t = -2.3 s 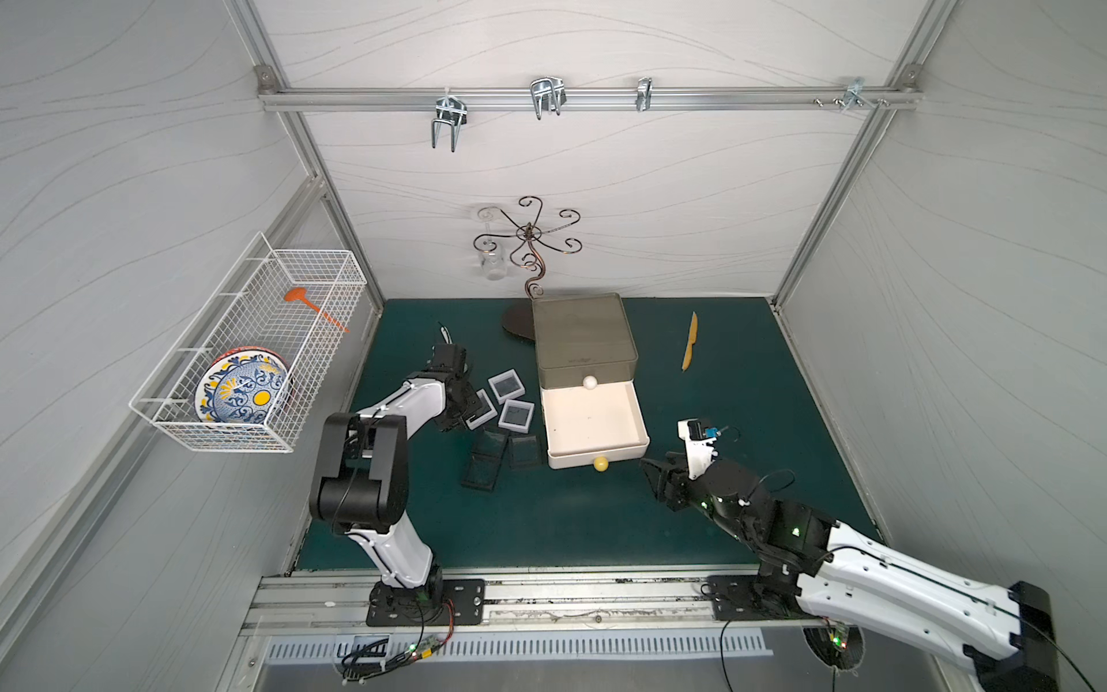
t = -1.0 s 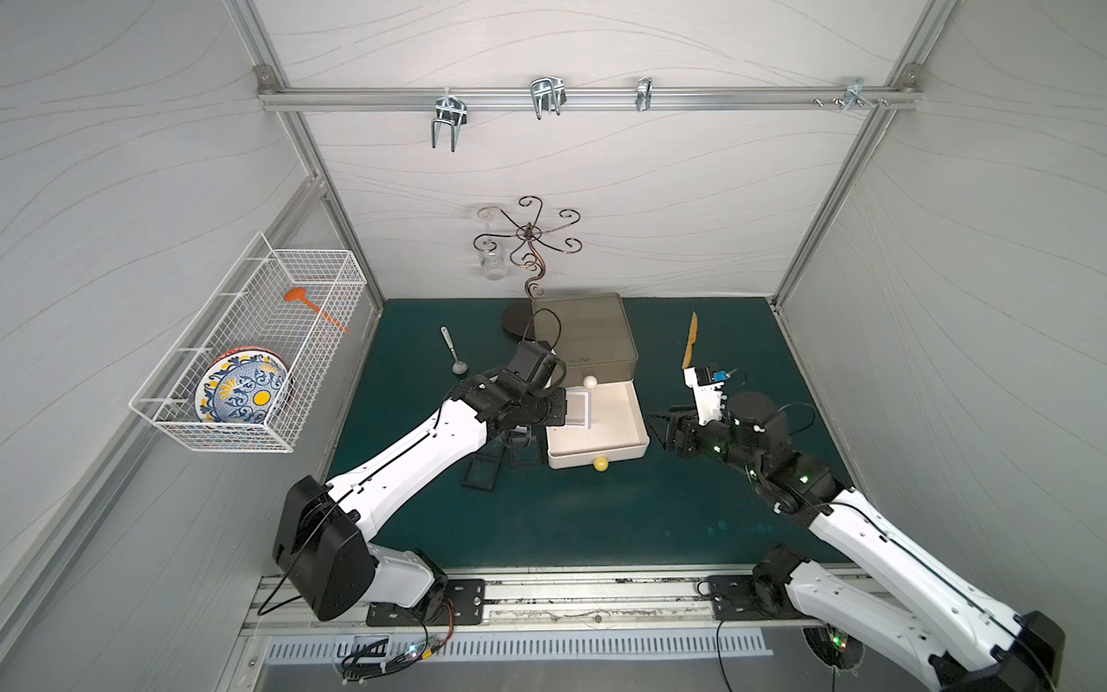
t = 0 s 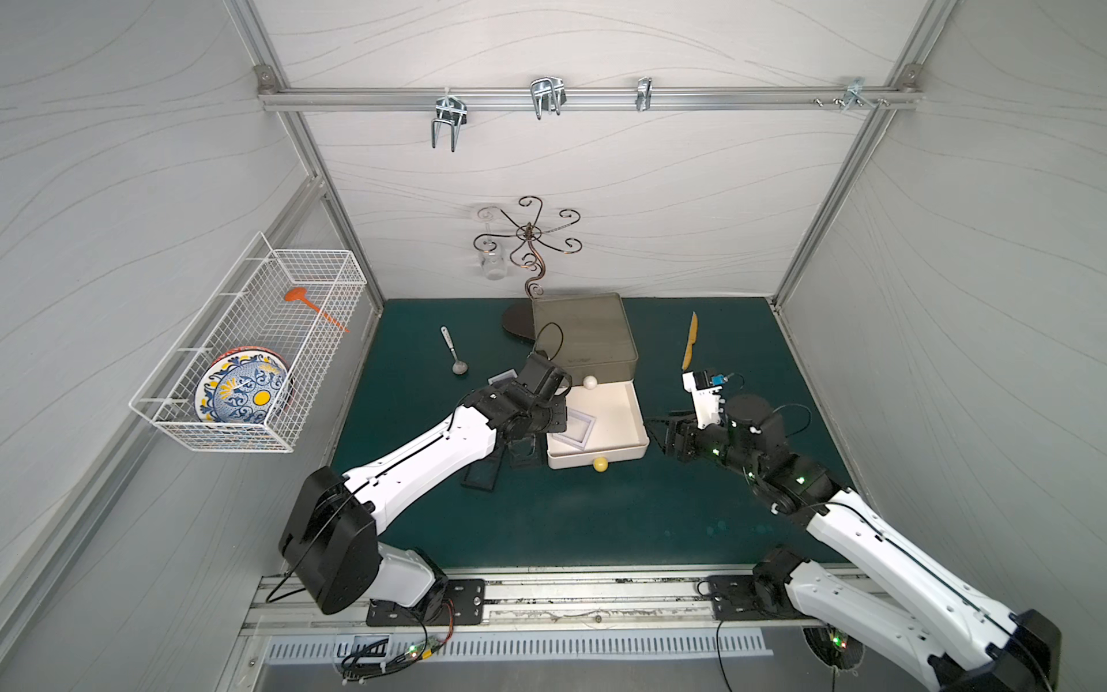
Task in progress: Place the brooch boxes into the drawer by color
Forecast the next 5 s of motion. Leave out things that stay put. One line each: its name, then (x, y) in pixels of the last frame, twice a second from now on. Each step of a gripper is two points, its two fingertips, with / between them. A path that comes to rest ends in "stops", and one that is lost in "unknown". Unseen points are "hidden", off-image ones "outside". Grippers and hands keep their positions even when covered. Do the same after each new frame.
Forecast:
white square brooch box: (507, 386) (507, 386) (507, 386) (508, 386) (509, 386) (519, 388) (541, 394) (558, 403) (568, 414) (576, 424) (574, 424)
left gripper: (564, 412)/(564, 429) (498, 379)/(498, 394) (502, 375)/(503, 393) (504, 378)/(505, 391) (506, 381)/(506, 390) (514, 385)/(514, 392) (532, 392)/(532, 399) (548, 401)/(548, 408) (562, 412)/(562, 420) (561, 416)/(560, 426) (513, 398)/(512, 414)

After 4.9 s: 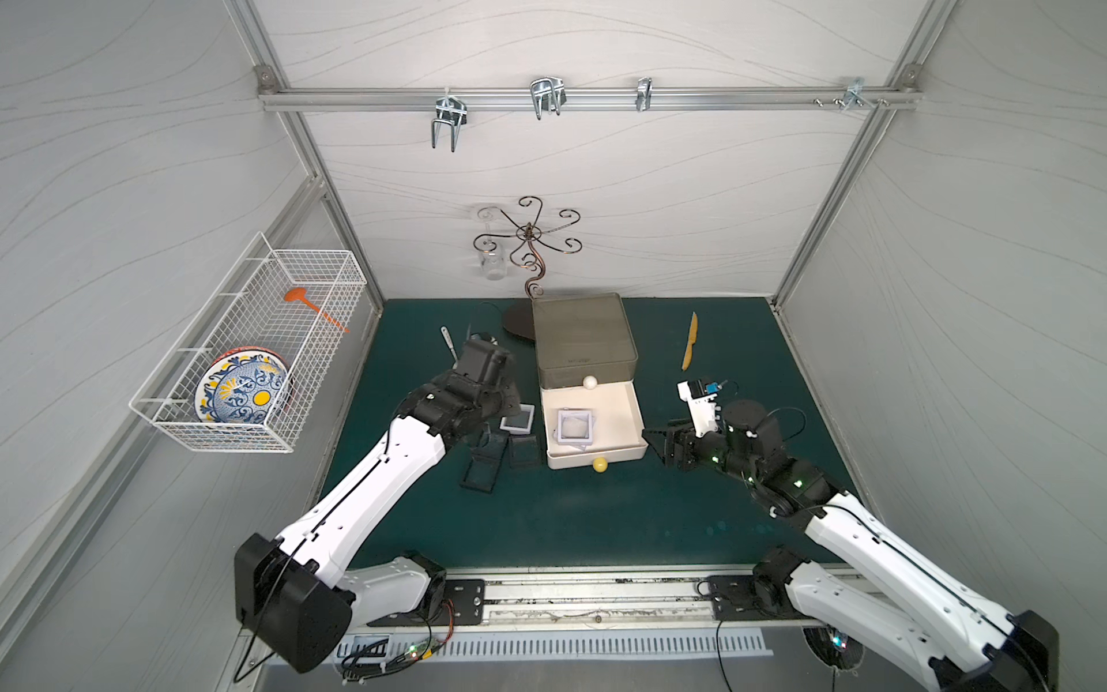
white square brooch box: (517, 419) (517, 419) (516, 417) (514, 413) (528, 389) (578, 405) (604, 416) (611, 427) (612, 429) (611, 424) (609, 411)
left gripper: (514, 396)/(512, 412) (512, 407)/(510, 422) (513, 408)/(511, 420) (512, 408)/(510, 417) (522, 384)/(522, 393) (567, 402)/(567, 410) (599, 411)/(598, 420) (615, 411)/(612, 427) (570, 397)/(567, 415) (515, 406)/(512, 424) (505, 431)/(501, 450)
right gripper: (643, 431)/(654, 450) (642, 432)/(652, 450) (642, 436)/(652, 452) (640, 438)/(652, 453) (640, 434)/(650, 451) (643, 432)/(654, 450) (661, 429)/(670, 451) (661, 434)/(671, 456) (640, 457)/(651, 473) (627, 446)/(636, 460) (612, 419)/(621, 433)

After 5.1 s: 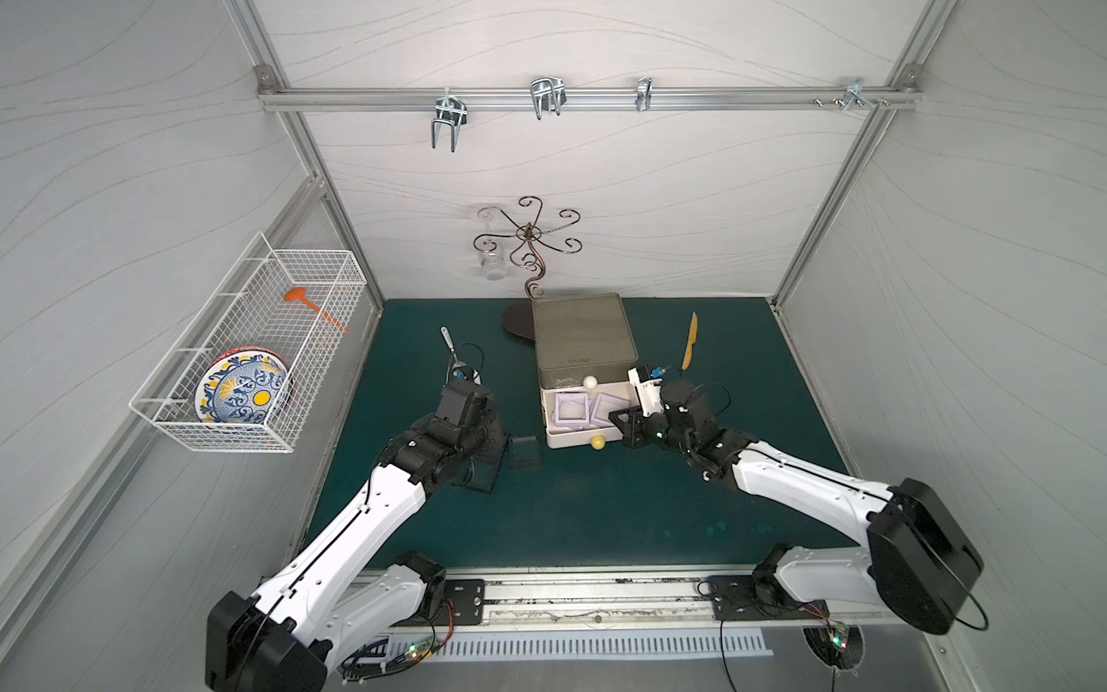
white drawer with yellow knob: (592, 407) (592, 407) (591, 403) (588, 388) (586, 377) stops
right gripper: (609, 413)/(617, 427) (618, 428)/(624, 443) (624, 435)/(630, 450) (621, 415)/(628, 429) (616, 401)/(623, 417) (624, 400)/(633, 420) (611, 407)/(620, 426) (592, 417)/(602, 433) (583, 420)/(593, 432) (585, 419)/(590, 431) (586, 415)/(586, 424)

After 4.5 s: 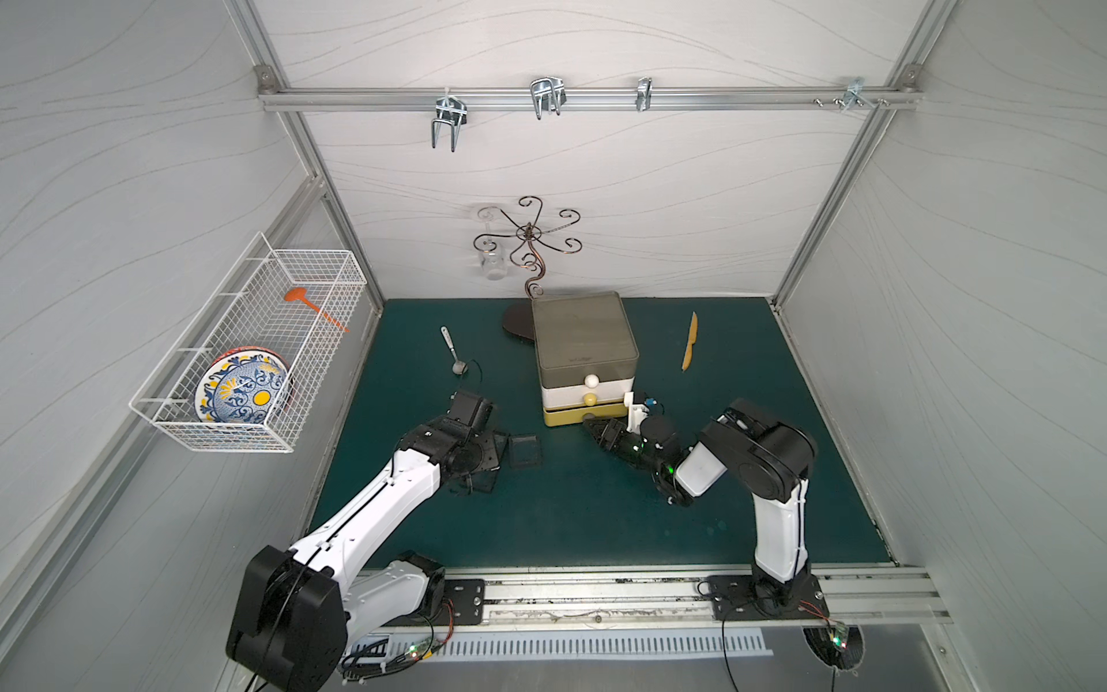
black square brooch box: (481, 472) (481, 472) (481, 472) (481, 472) (481, 472) (481, 472) (481, 472) (481, 474) (489, 463) (523, 452) (569, 448)
yellow drawer with grey knob: (585, 393) (585, 393) (585, 393) (586, 402) (590, 423) (592, 436) stops
left gripper: (496, 452)/(491, 469) (498, 452)/(493, 469) (498, 453)/(493, 471) (497, 453)/(492, 471) (496, 453)/(491, 471) (494, 455)/(488, 472) (487, 458)/(482, 476) (481, 468)/(477, 481) (488, 459)/(485, 468) (521, 447)/(518, 455) (567, 441)/(566, 450)
right gripper: (585, 419)/(590, 431) (586, 415)/(586, 424) (586, 414)/(585, 421) (589, 426)/(587, 433) (594, 452)/(592, 459) (596, 460)/(598, 474) (603, 448)/(614, 475) (618, 449)/(630, 474) (620, 453)/(632, 476) (627, 450)/(640, 474) (638, 446)/(650, 471)

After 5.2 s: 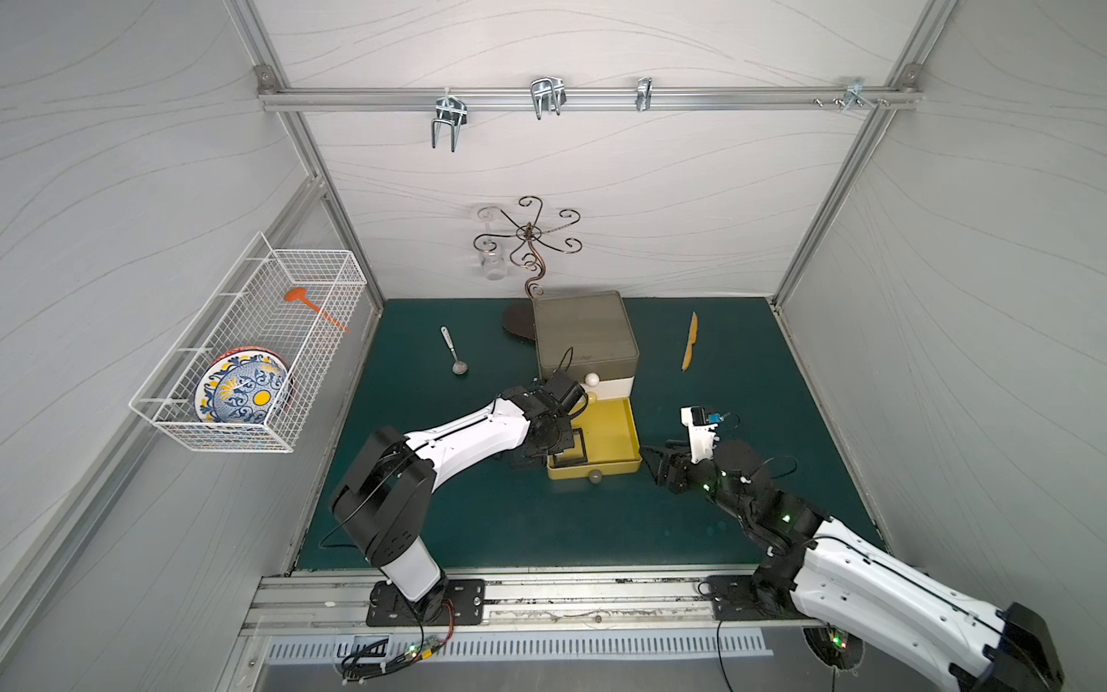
black square brooch box: hidden hidden hidden (491, 443) (490, 445) (488, 446) (488, 446) (485, 445) (503, 420) (550, 430) (581, 444)
left gripper: (569, 441)/(567, 450) (571, 436)/(566, 452) (529, 430)/(523, 446) (498, 429)/(491, 445) (496, 436)/(490, 450) (495, 432)/(488, 448) (493, 438)/(488, 451) (489, 441)/(485, 450) (502, 417)/(499, 426) (547, 427)/(545, 435) (579, 441)/(577, 449)

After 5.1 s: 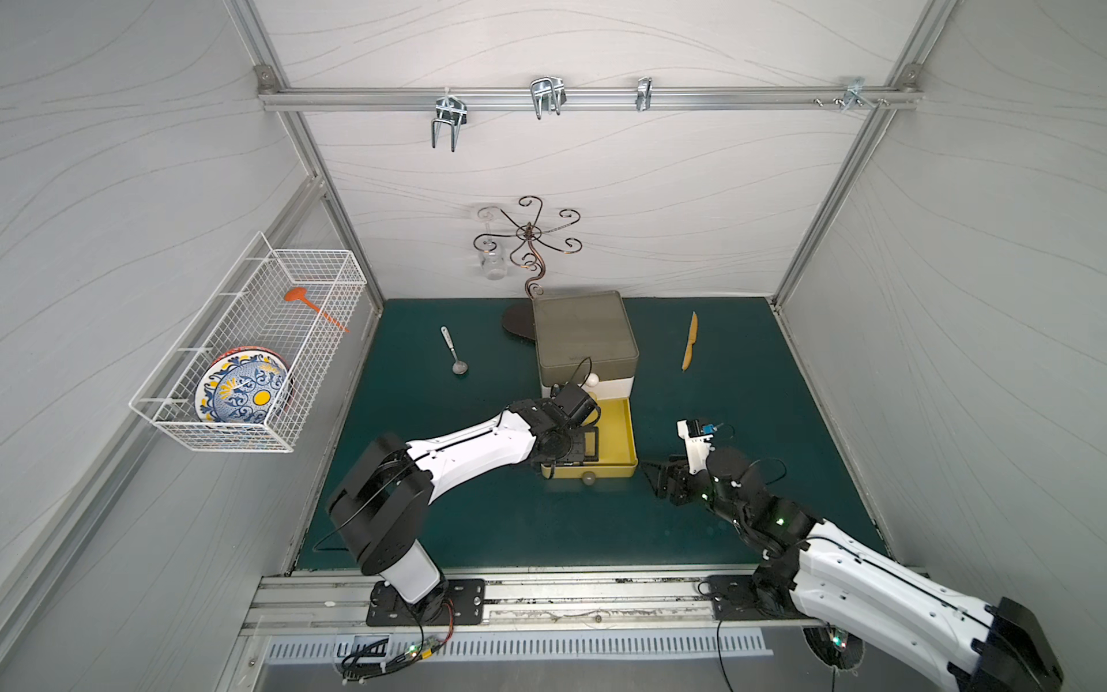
black square brooch box: (566, 453) (566, 453) (566, 453) (566, 453) (566, 453) (566, 453) (566, 453) (566, 453) (566, 453) (570, 448) (566, 427)
black square brooch box: (583, 445) (604, 446) (604, 449) (604, 450) (604, 450) (604, 450) (604, 450) (605, 450) (606, 449) (608, 443) (602, 423)
black square brooch box: (526, 452) (526, 452) (526, 452) (526, 452) (524, 451) (521, 441) (554, 433) (575, 442) (576, 434) (577, 428) (573, 411)
left gripper: (581, 441)/(579, 450) (600, 441)/(598, 453) (568, 429)/(563, 444) (526, 436)/(521, 452) (526, 444)/(522, 453) (521, 437)/(518, 446) (549, 431)/(547, 440) (566, 434)/(562, 447) (553, 426)/(548, 441) (519, 429)/(513, 445) (512, 436)/(507, 453)
right gripper: (643, 462)/(654, 486) (642, 464)/(654, 488) (640, 465)/(653, 488) (637, 467)/(649, 490) (637, 465)/(649, 488) (638, 464)/(650, 488) (638, 467)/(650, 489) (638, 466)/(650, 488) (634, 476)/(644, 495) (621, 459)/(628, 475) (600, 442)/(607, 456)

